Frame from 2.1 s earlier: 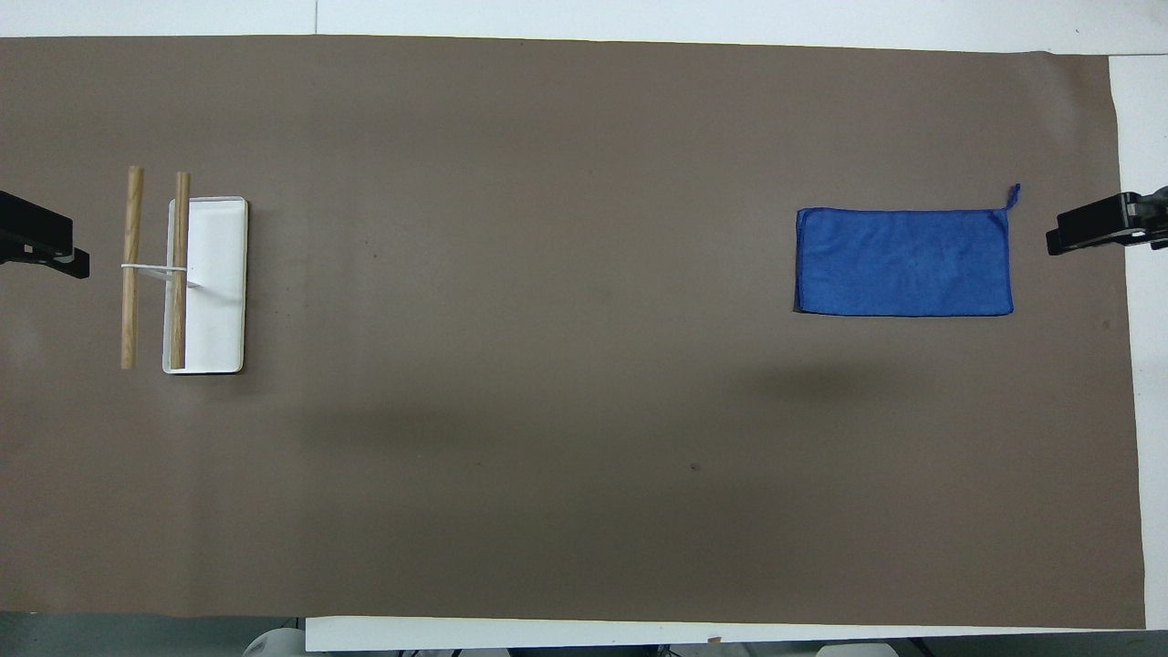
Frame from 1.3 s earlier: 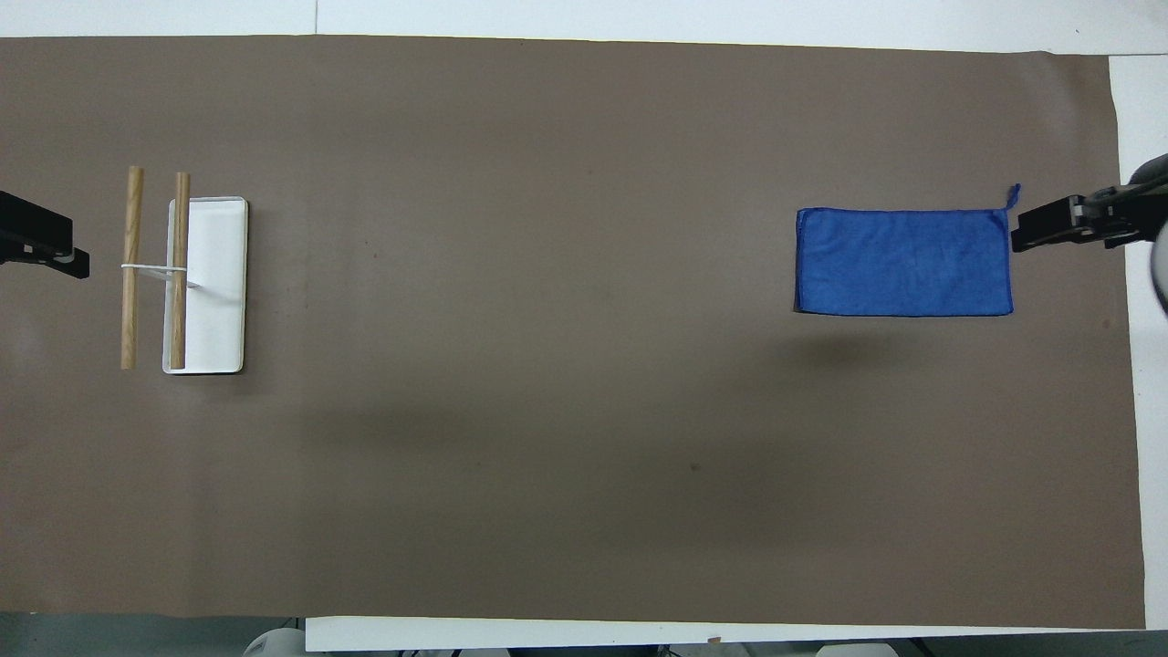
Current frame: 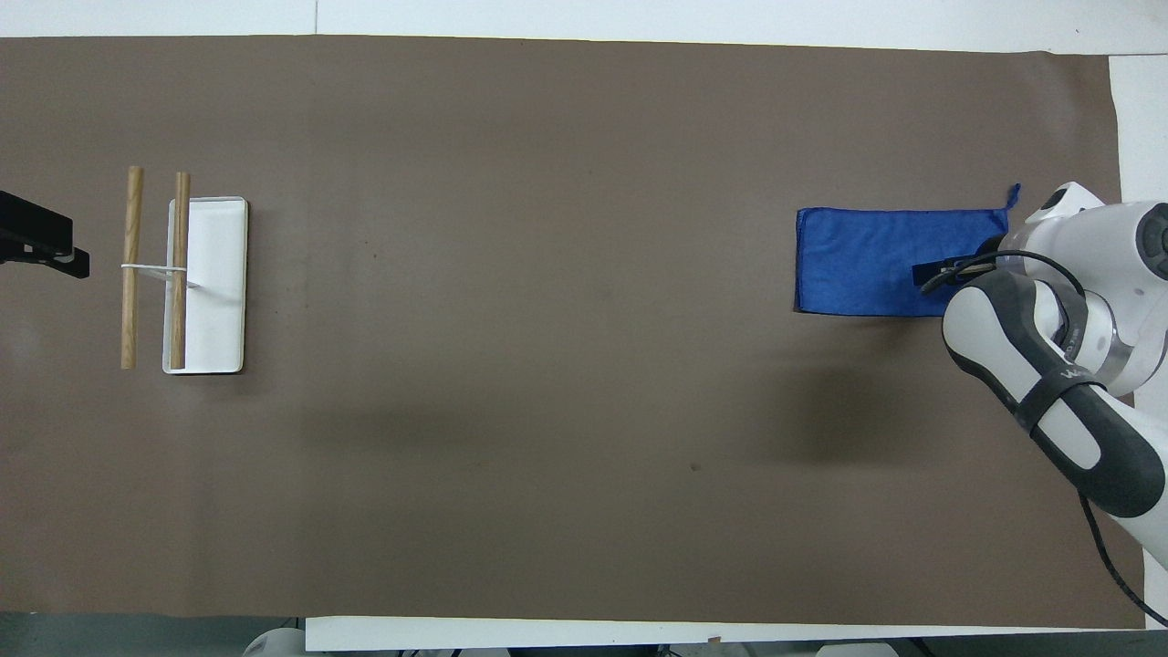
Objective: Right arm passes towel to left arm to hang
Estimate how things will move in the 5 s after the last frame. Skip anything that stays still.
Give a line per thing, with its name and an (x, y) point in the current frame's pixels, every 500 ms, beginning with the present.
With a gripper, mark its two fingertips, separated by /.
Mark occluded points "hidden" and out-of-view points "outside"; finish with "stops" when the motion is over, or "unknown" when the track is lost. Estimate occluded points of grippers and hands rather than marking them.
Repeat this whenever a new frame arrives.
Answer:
blue towel: (905, 261) (905, 263) (893, 271) (815, 305) (646, 305) (506, 275) (457, 256) (461, 256) stops
robot's left gripper: (74, 265)/outside (74, 265)/outside (74, 265)/outside (74, 265)/outside (74, 265)/outside (81, 256)/outside (241, 173)/(219, 266) (377, 194)/(379, 281) (439, 225)/(435, 306) (449, 248)/(448, 281) (443, 258)/(443, 261)
robot's right gripper: (976, 269)/(916, 275) (966, 271)/(922, 277) (933, 278)/(929, 279) (875, 302)/(871, 301) (667, 296)/(663, 293) (512, 241)/(511, 236) (493, 242)/(492, 236) (492, 243)/(491, 237) (488, 247)/(486, 241) stops

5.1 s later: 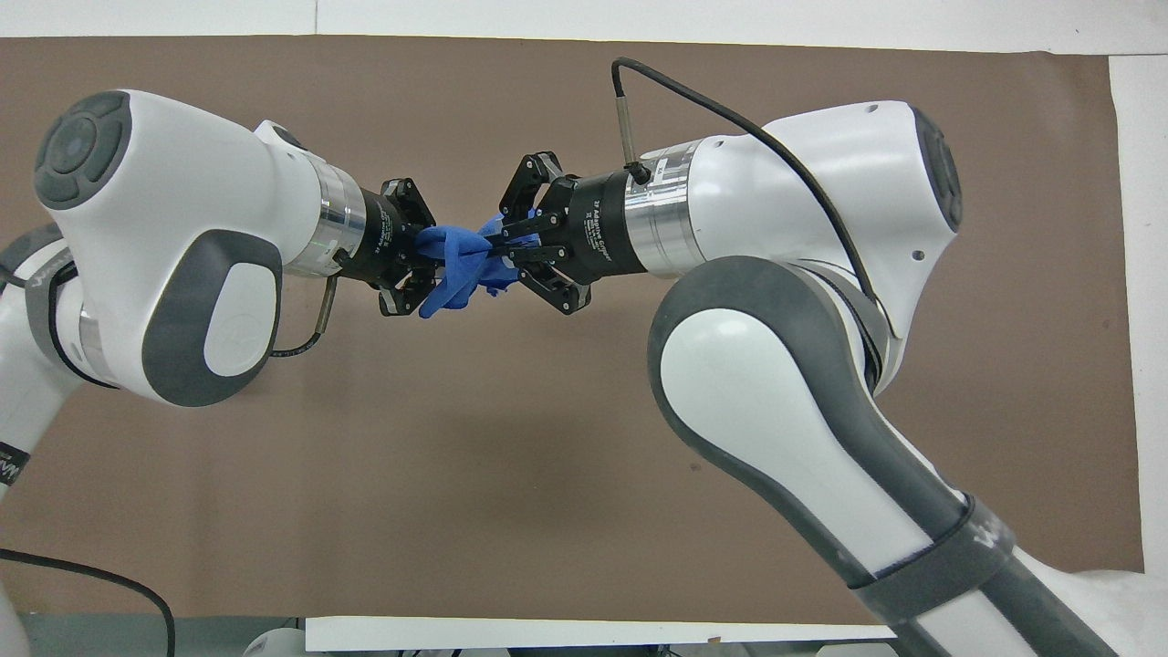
blue towel: (467, 261) (482, 273) (401, 241) (282, 235) (180, 222) (136, 219) (123, 223) (150, 235) (172, 239) stops
robot's left gripper: (443, 258)/(443, 261) (441, 253)/(441, 256) (372, 224)/(372, 227) (253, 221)/(253, 224) (128, 206)/(128, 209) (61, 188)/(61, 191) (37, 204)/(37, 207) (60, 225)/(61, 242) outside outside (27, 266)/outside
robot's right gripper: (484, 250)/(482, 244) (513, 284)/(488, 234) (703, 263)/(630, 225) (999, 222)/(917, 216) (1120, 226)/(1022, 228) stops

